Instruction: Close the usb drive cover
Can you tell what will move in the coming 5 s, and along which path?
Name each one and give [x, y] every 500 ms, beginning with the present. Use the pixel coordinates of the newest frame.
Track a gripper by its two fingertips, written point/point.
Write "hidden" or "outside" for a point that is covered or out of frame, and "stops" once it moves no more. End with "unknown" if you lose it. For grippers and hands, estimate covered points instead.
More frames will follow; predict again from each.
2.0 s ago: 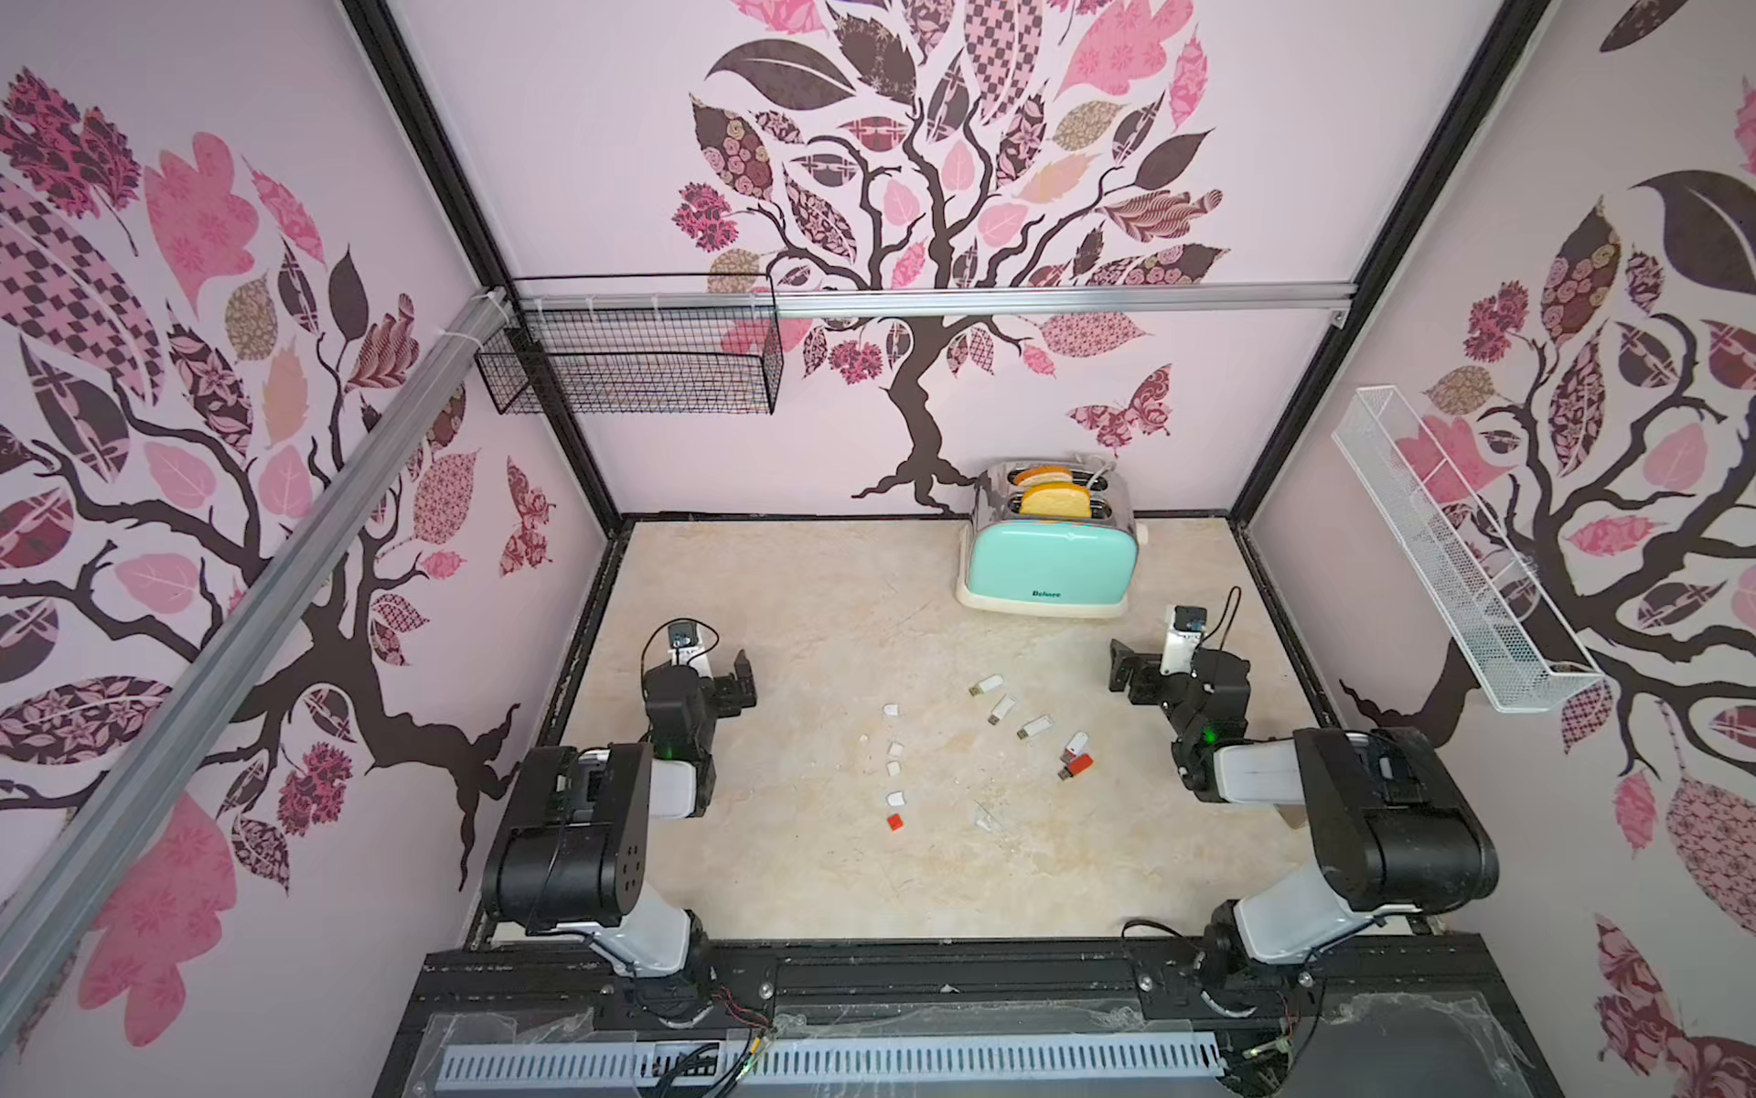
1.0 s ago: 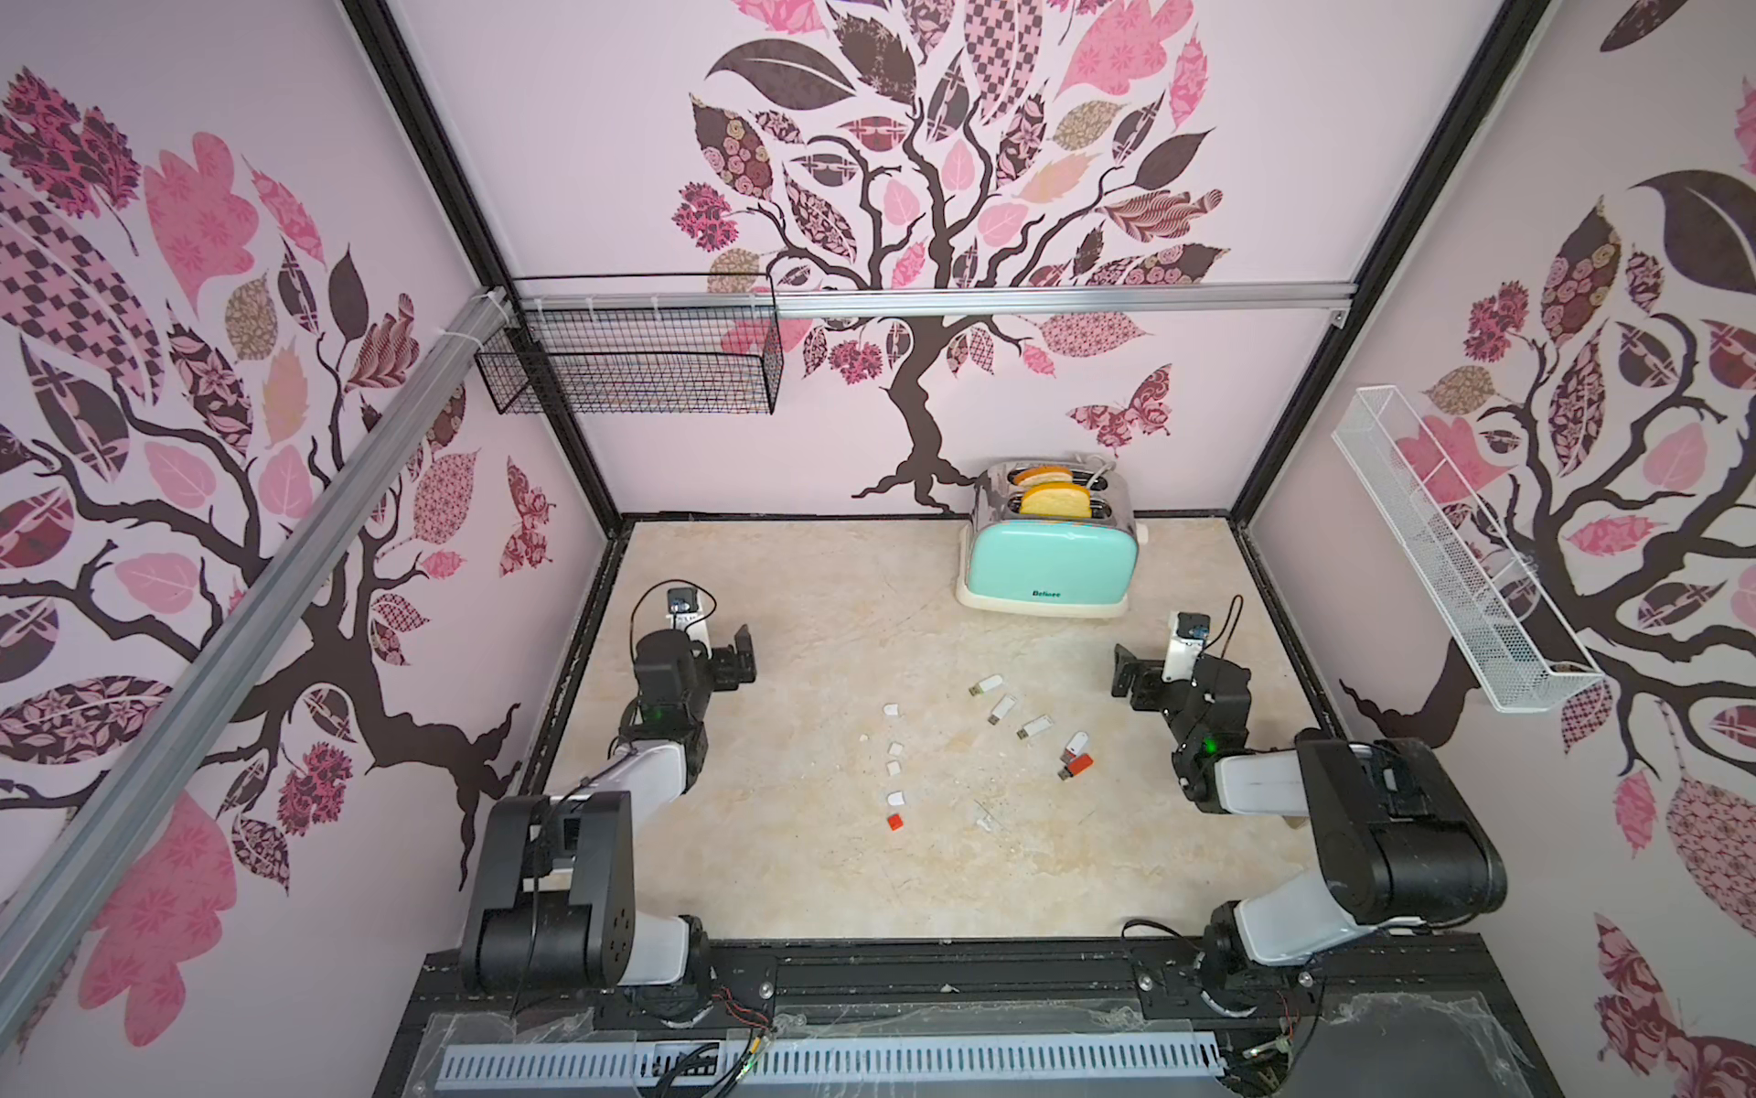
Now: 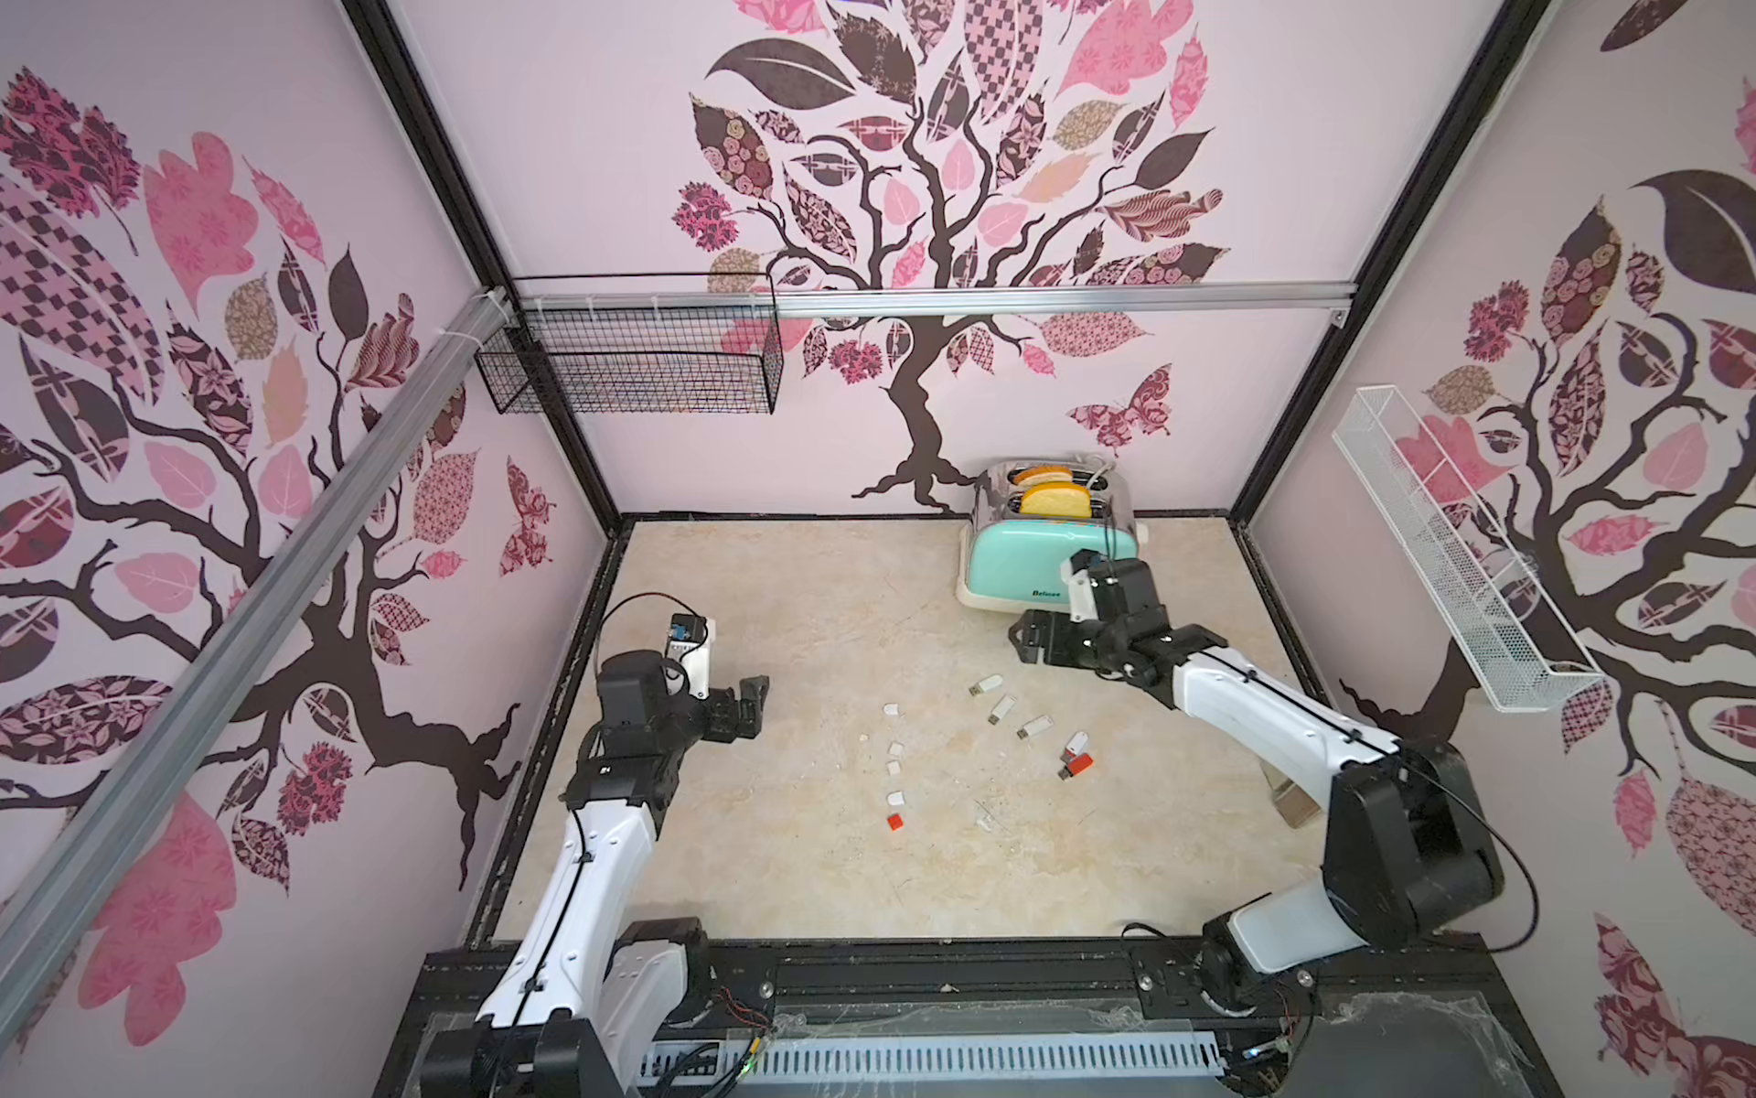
robot's left gripper: [699, 674]/[767, 681] [705, 672]/[773, 683] [709, 672]/[776, 684] [707, 672]/[775, 684] [707, 671]/[775, 683] [710, 671]/[777, 683] [714, 670]/[781, 684] [716, 671]/[783, 685] [716, 671]/[784, 685] [721, 670]/[788, 683] [760, 650]/[815, 653]
robot's right gripper: [1008, 633]/[1064, 639] [875, 674]/[923, 660] [849, 707]/[891, 693] [856, 714]/[890, 699] [872, 726]/[901, 709] [871, 698]/[900, 687] [882, 717]/[910, 710] [882, 717]/[904, 711] [887, 715]/[899, 712] [896, 718]/[907, 715] [929, 701]/[938, 696]

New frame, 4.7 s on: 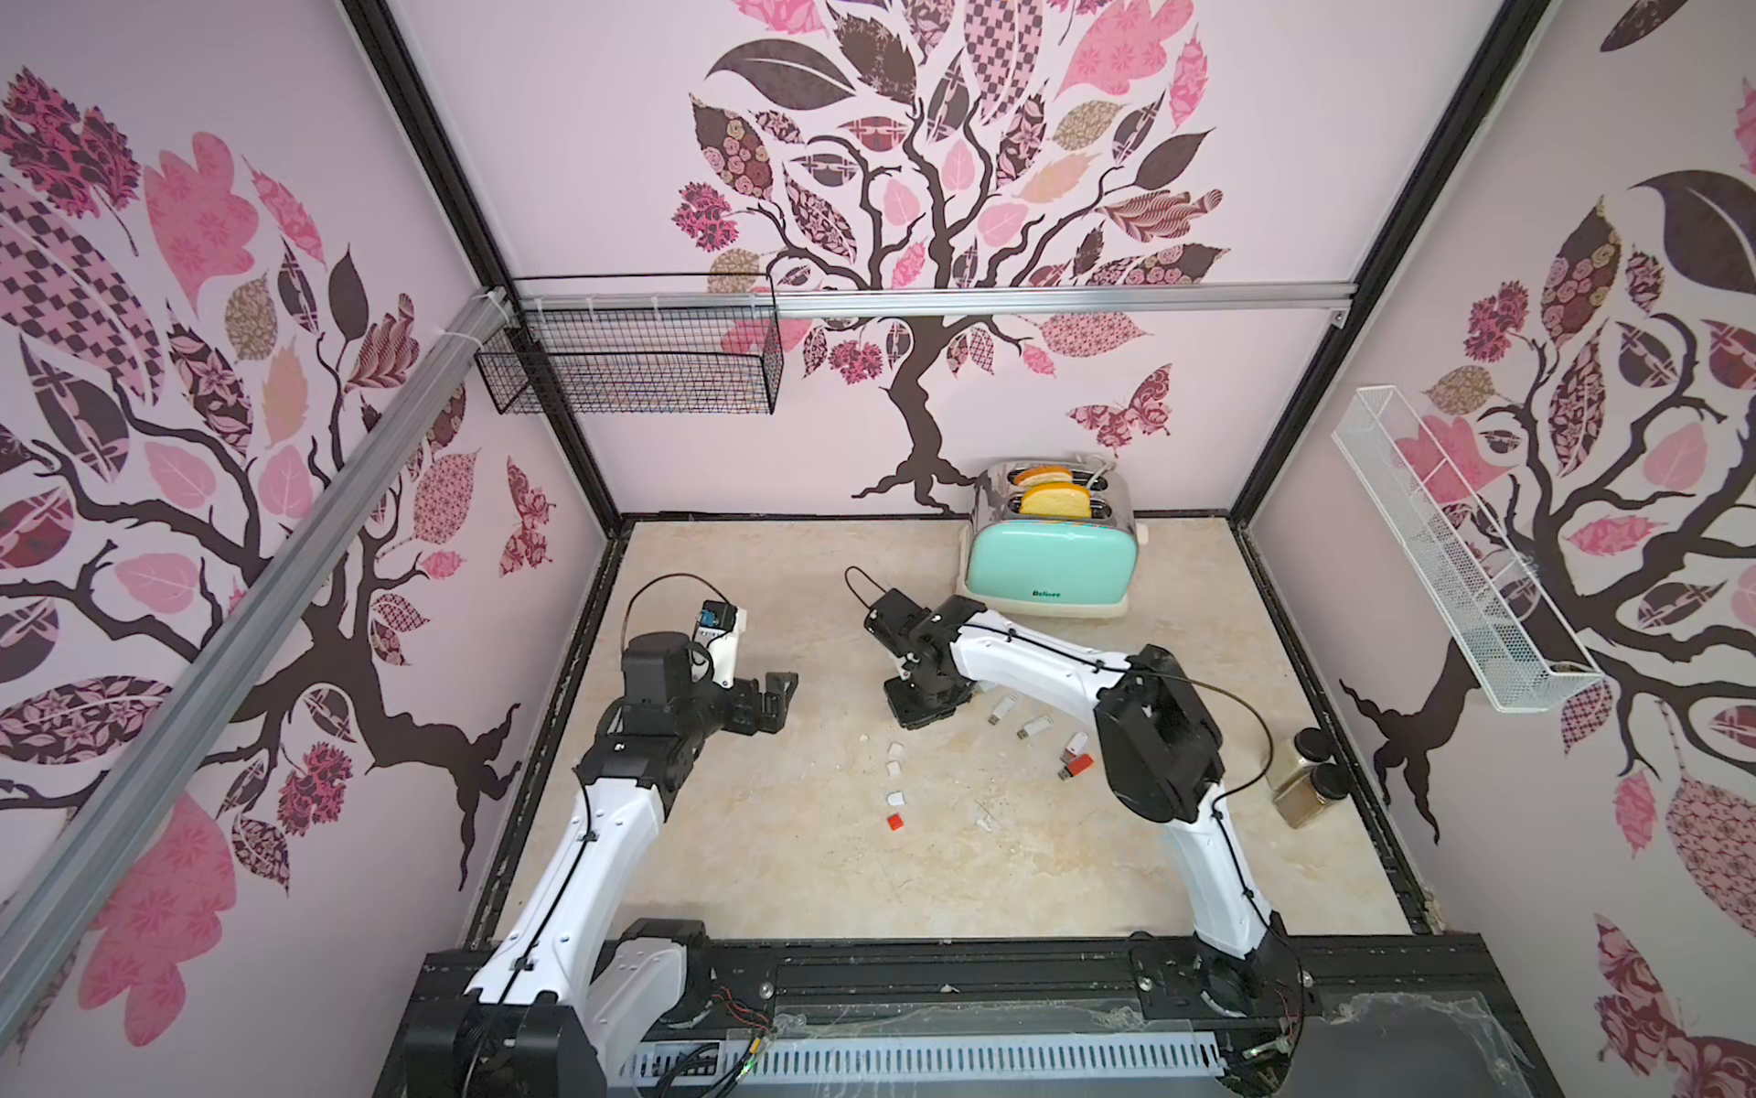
white usb cap: hidden hidden hidden [886, 719] [884, 715] hidden hidden hidden hidden [843, 695] [839, 697]
robot's left gripper: [730, 666]/[795, 678] [781, 649]/[829, 646] [823, 671]/[856, 664] [850, 681]/[874, 677] [872, 702]/[888, 701] [883, 706]/[896, 705] [885, 707]/[889, 706] [849, 692]/[853, 691] [839, 693]/[843, 692] stops
robot's right gripper: [915, 718]/[925, 713] [928, 707]/[937, 701] [913, 717]/[919, 710] [887, 722]/[892, 713] [883, 715]/[888, 705] [883, 719]/[888, 710] [883, 721]/[891, 706] [900, 718]/[933, 677] [928, 666]/[971, 648] [935, 675]/[977, 664] [942, 681]/[984, 671]

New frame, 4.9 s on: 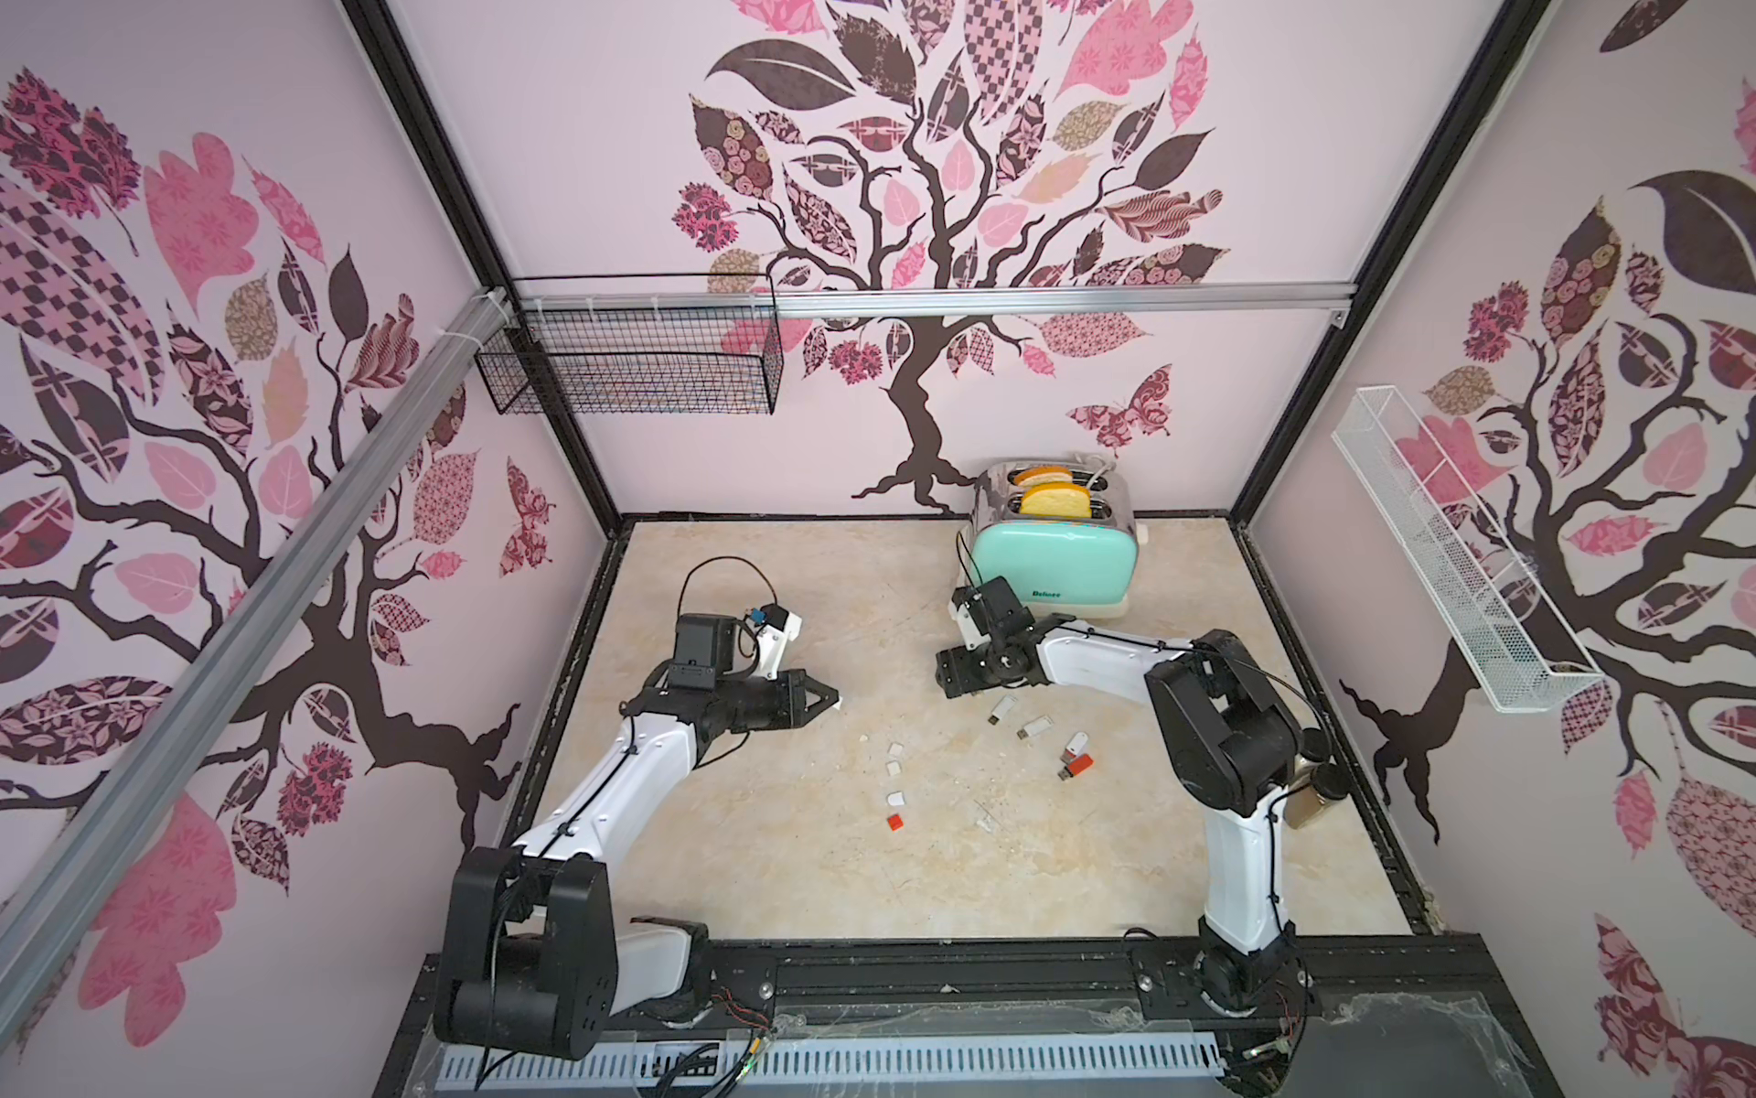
white usb drive: [985, 686] hidden hidden hidden hidden hidden hidden hidden hidden hidden [891, 735]
robot's right gripper: [939, 678]/[981, 667] [950, 690]/[989, 681] [959, 699]/[991, 689] [963, 696]/[993, 686] [975, 702]/[996, 694] [976, 699]/[992, 692] [975, 695]/[988, 689] [976, 697]/[989, 691] [979, 703]/[988, 700] [931, 718]/[937, 711] [895, 746]/[899, 737]

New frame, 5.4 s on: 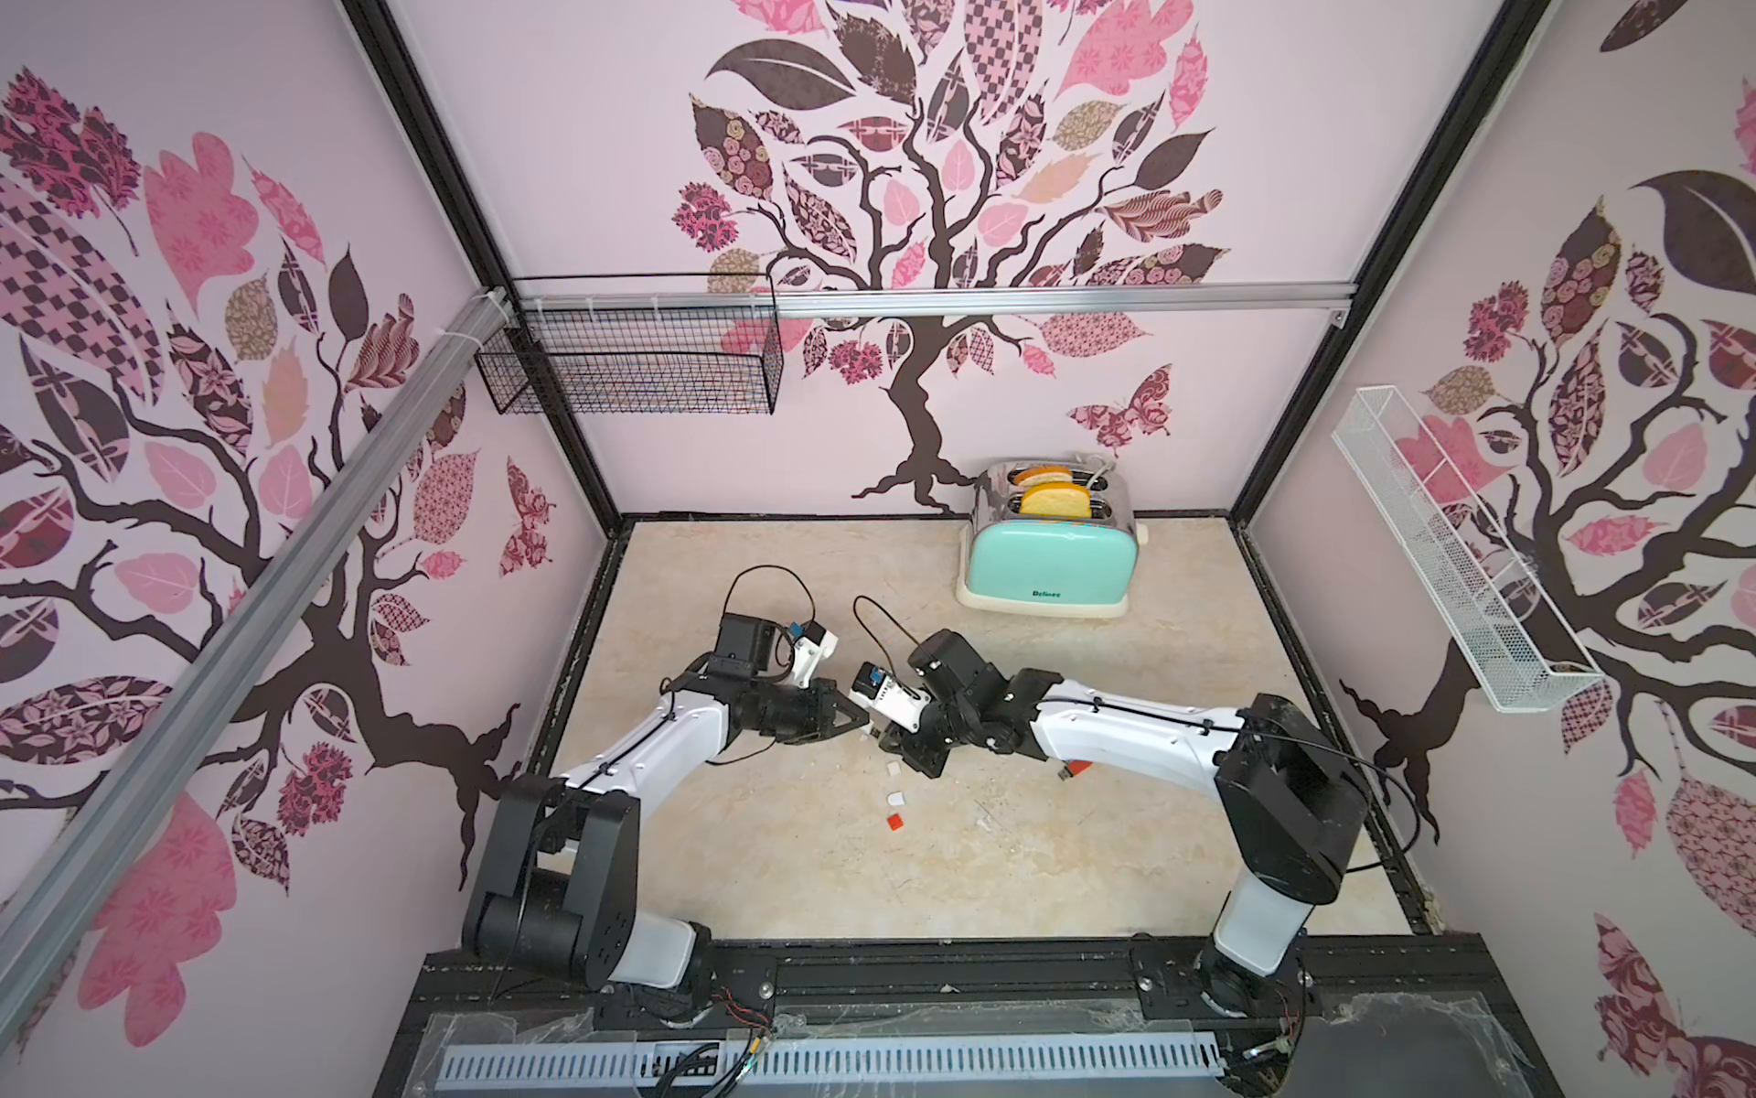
white usb cap: [870, 719] [870, 719] [871, 719] [872, 719] [874, 718] [877, 716] [880, 714] [890, 709] hidden [909, 677] [915, 648]
white usb drive: [878, 733] [878, 733] [879, 732] [880, 731] [882, 729] [885, 727] [888, 725] [898, 720] hidden [918, 688] [926, 659]
robot's left gripper: [862, 720]/[866, 719] [864, 722]/[868, 720] [857, 716]/[861, 714] [865, 721]/[869, 719] [867, 723]/[871, 722] [869, 722]/[873, 720] [877, 721]/[881, 720] [885, 714]/[889, 713] [902, 700]/[906, 698] [897, 669]/[901, 667] [907, 641]/[912, 638]
robot's right gripper: [882, 747]/[886, 738] [878, 745]/[882, 736] [882, 745]/[886, 736] [882, 744]/[885, 735] [880, 743]/[885, 734] [878, 740]/[883, 731] [884, 738]/[887, 729] [890, 729]/[895, 721] [899, 715]/[910, 695] [936, 696]/[970, 656] [1010, 715]/[1067, 676]

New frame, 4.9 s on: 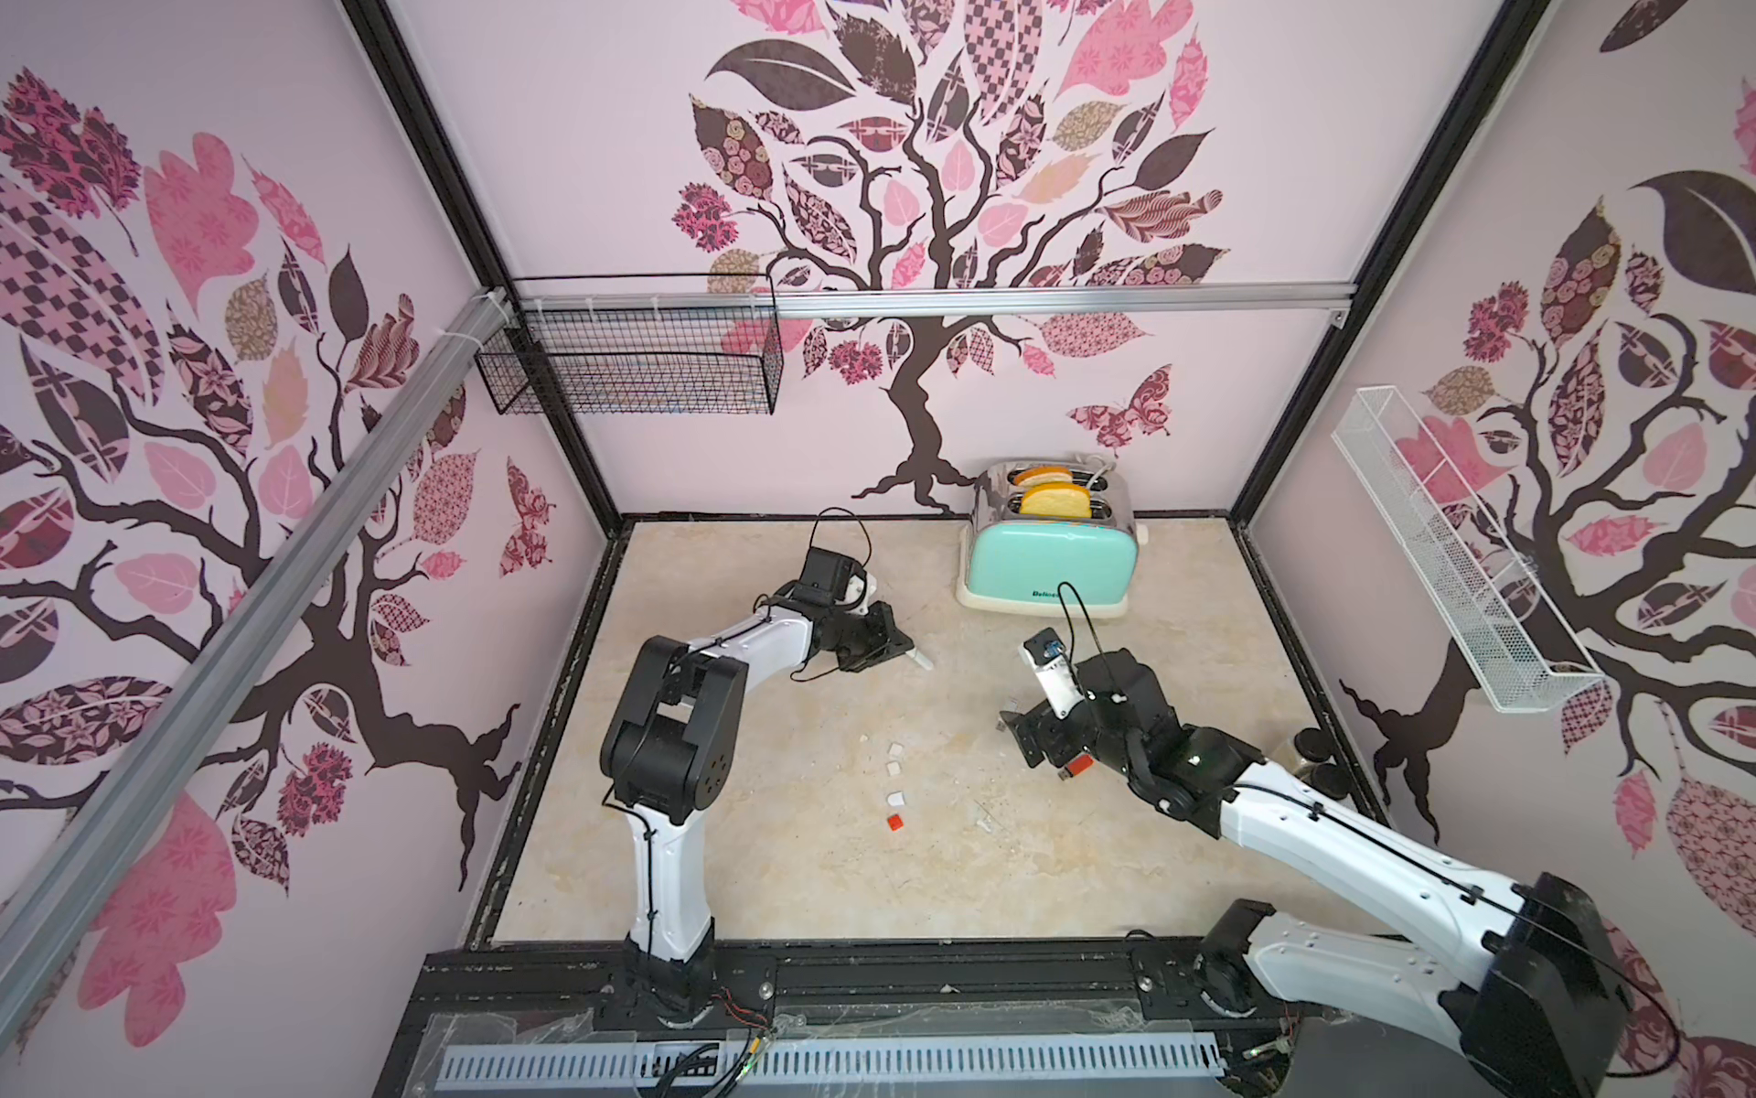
robot's left gripper: [904, 645]/[908, 642] [908, 633]/[912, 630] [905, 634]/[909, 630] [904, 650]/[913, 642] [900, 649]/[919, 633] [859, 662]/[907, 636] [797, 649]/[853, 635] [751, 664]/[806, 650] [762, 669]/[815, 659] stops
robot's right gripper: [1003, 714]/[1057, 673] [1027, 714]/[1090, 681] [1026, 715]/[1089, 683] [1024, 714]/[1087, 681] [1021, 716]/[1083, 683] [1011, 730]/[1068, 699] [986, 719]/[1040, 694] [938, 683]/[989, 662] [925, 689]/[970, 669] [938, 673]/[980, 658] [942, 668]/[983, 654]

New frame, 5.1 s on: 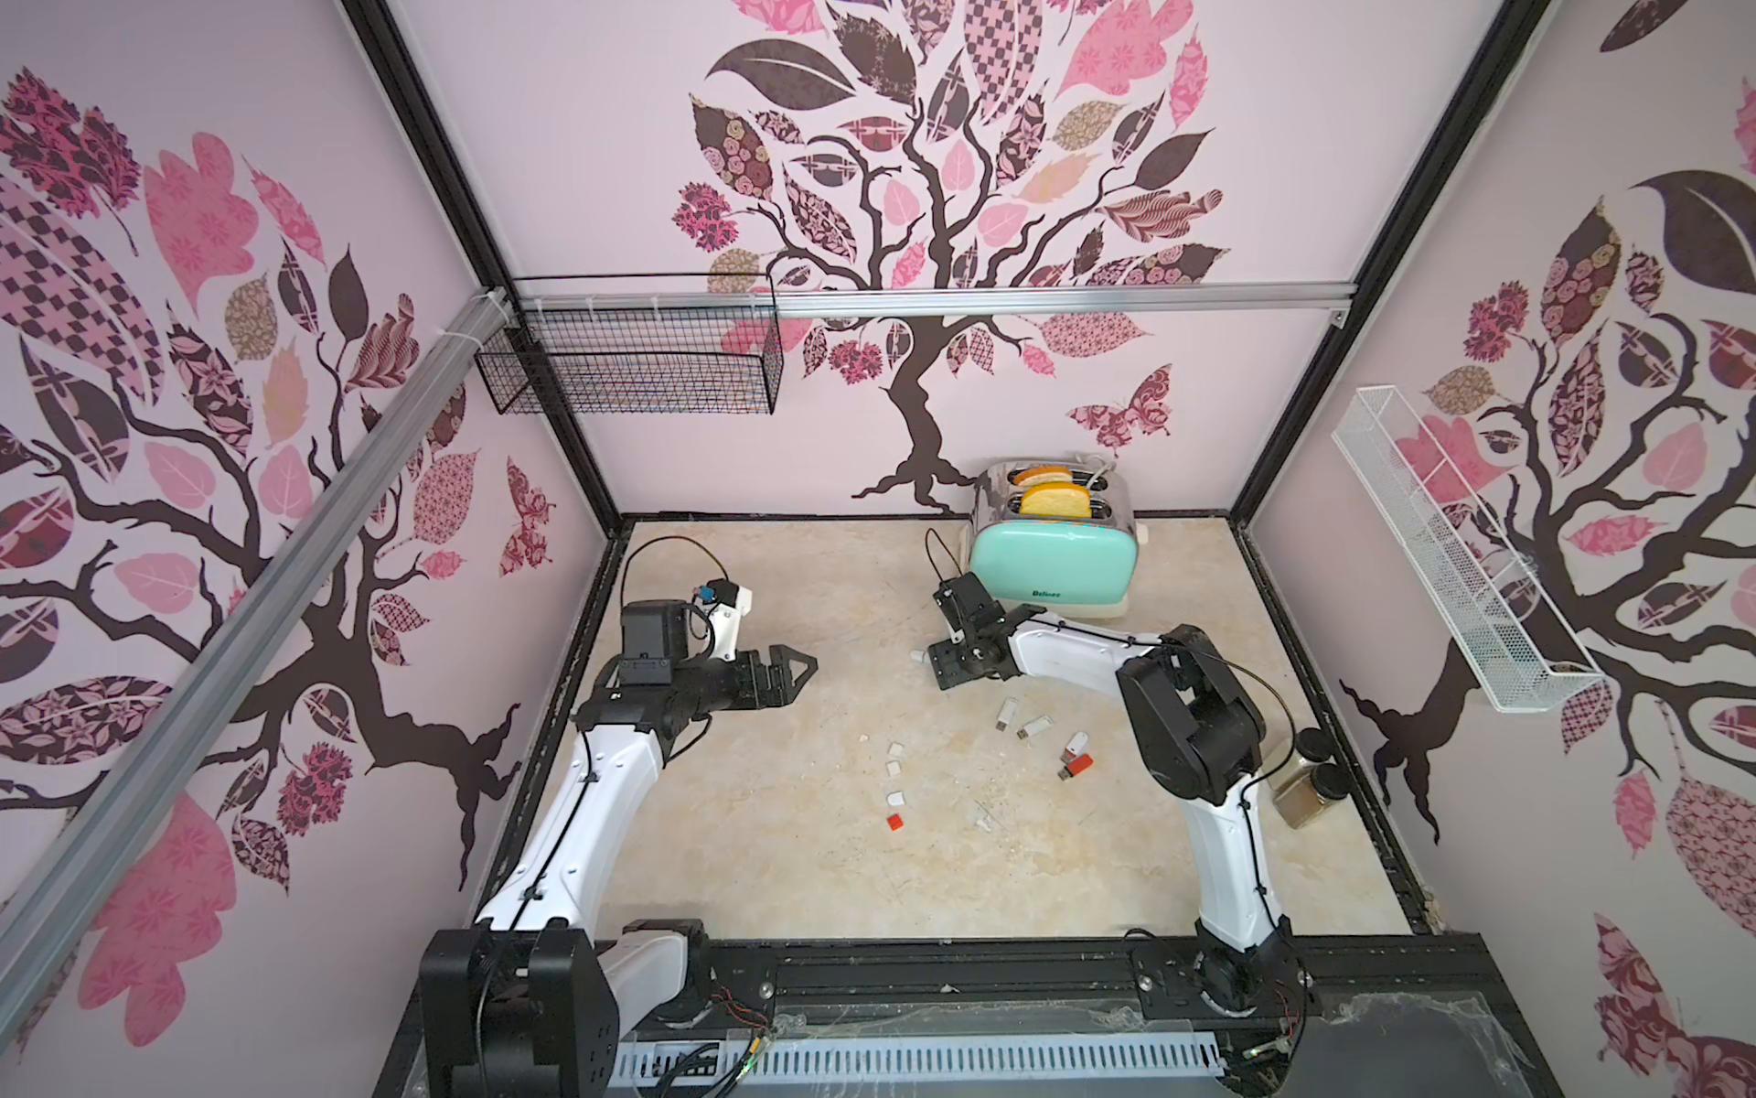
robot's right gripper: [941, 667]/[983, 653] [940, 668]/[980, 654] [932, 717]/[968, 696] [887, 741]/[916, 715] [885, 759]/[909, 735] [889, 754]/[911, 732] [892, 751]/[910, 732] [899, 755]/[915, 737] [902, 767]/[918, 741] [917, 745]/[925, 716] [914, 760]/[920, 733]

